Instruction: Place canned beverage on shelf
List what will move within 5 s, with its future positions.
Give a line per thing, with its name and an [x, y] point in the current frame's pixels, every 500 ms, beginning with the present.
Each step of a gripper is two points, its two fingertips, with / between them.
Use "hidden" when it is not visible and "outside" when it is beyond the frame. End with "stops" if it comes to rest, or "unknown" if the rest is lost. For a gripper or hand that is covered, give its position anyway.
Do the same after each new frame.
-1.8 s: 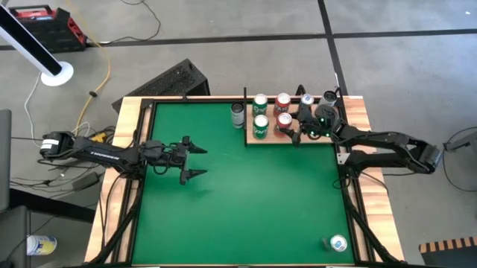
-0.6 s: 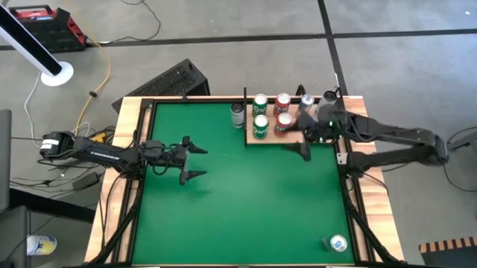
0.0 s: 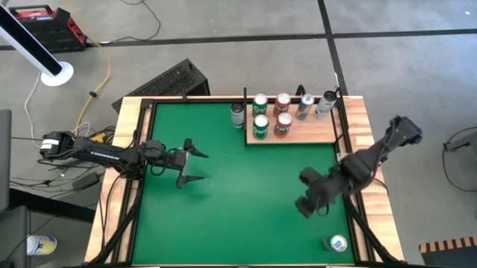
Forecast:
slim blue and silver can: [335, 243] [335, 243] hidden hidden hidden hidden hidden [291, 148] [294, 132] [299, 128] [304, 124]
robot's right gripper: [298, 210]/[310, 199] [328, 240]/[348, 233] [328, 245]/[348, 238] [329, 247]/[348, 240] [331, 246]/[346, 241] [330, 241]/[343, 235] [308, 194]/[318, 185] [297, 151]/[305, 143] [302, 133]/[310, 124] [310, 127]/[316, 117] [314, 125]/[317, 114]

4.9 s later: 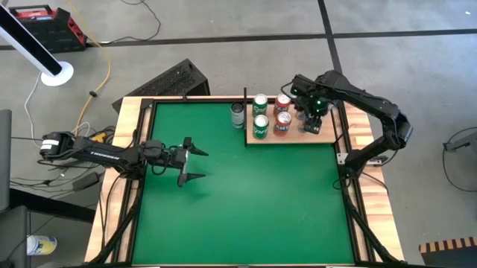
robot's left gripper: [209, 155]/[206, 175] [209, 153]/[206, 172] [209, 153]/[206, 171] [208, 151]/[207, 170] [208, 151]/[207, 170] [208, 151]/[207, 170] [208, 151]/[207, 170] [208, 151]/[207, 170] [208, 151]/[207, 170] [208, 151]/[207, 170] [208, 128]/[213, 145]

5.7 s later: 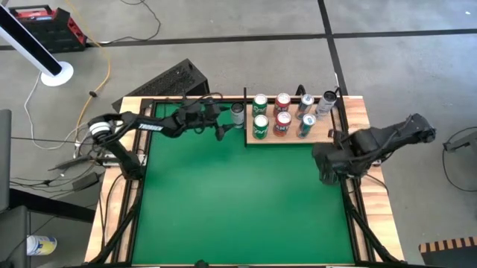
silver can with black top: [238, 115] [238, 115] [238, 115] [233, 124] [226, 143] [220, 158] [219, 158] [224, 160] [250, 170] [275, 180] [279, 185]
robot's left gripper: [230, 108]/[236, 123] [233, 101]/[240, 116] [236, 100]/[243, 113] [229, 111]/[232, 120] [221, 144]/[219, 157] [221, 148]/[219, 161] [221, 149]/[218, 162] [220, 150]/[218, 163] [248, 167]/[244, 178] [283, 175]/[278, 185] [285, 178]/[279, 188]
robot's right gripper: [321, 157]/[321, 156] [322, 163]/[322, 162] [323, 162]/[323, 162] [322, 162]/[322, 162] [311, 155]/[311, 155] [306, 139]/[306, 139] [307, 132]/[307, 132] [307, 130]/[307, 130] [305, 153]/[305, 153] [309, 170]/[309, 169] [310, 171]/[310, 170]

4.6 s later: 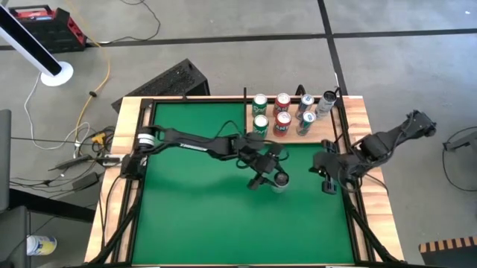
silver can with black top: [280, 182] [278, 185] [277, 185] [277, 185] [277, 185] [277, 185] [291, 176] [312, 157] [327, 132] [328, 125] [327, 125]
robot's left gripper: [286, 175]/[280, 186] [285, 178]/[278, 189] [281, 167]/[272, 183] [243, 150]/[238, 167] [224, 138]/[223, 156] [223, 138]/[223, 157] [223, 135]/[223, 154] [222, 133]/[223, 151] stops
robot's right gripper: [310, 171]/[310, 171] [310, 170]/[310, 169] [302, 173]/[302, 170] [285, 185]/[285, 170] [279, 189]/[279, 169] [278, 191]/[279, 172] [282, 184]/[283, 171] [316, 155]/[320, 143] [326, 136]/[331, 124] [326, 128]/[331, 117] [326, 125]/[331, 114]

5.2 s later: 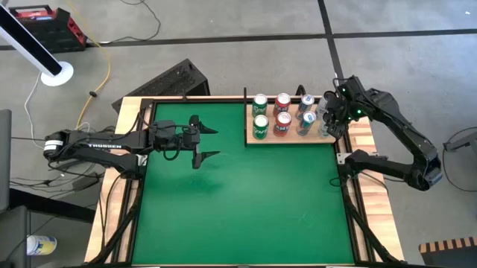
robot's left gripper: [219, 133]/[220, 151] [219, 133]/[220, 151] [219, 132]/[220, 151] [209, 127]/[211, 146] [202, 136]/[202, 155] [196, 136]/[198, 150] [188, 136]/[188, 139] [185, 137]/[185, 138] stops
robot's right gripper: [326, 125]/[331, 114] [325, 126]/[333, 111] [329, 122]/[338, 107] [311, 124]/[314, 110] [289, 150]/[287, 140] [285, 154]/[285, 153] [290, 153]/[290, 153] stops

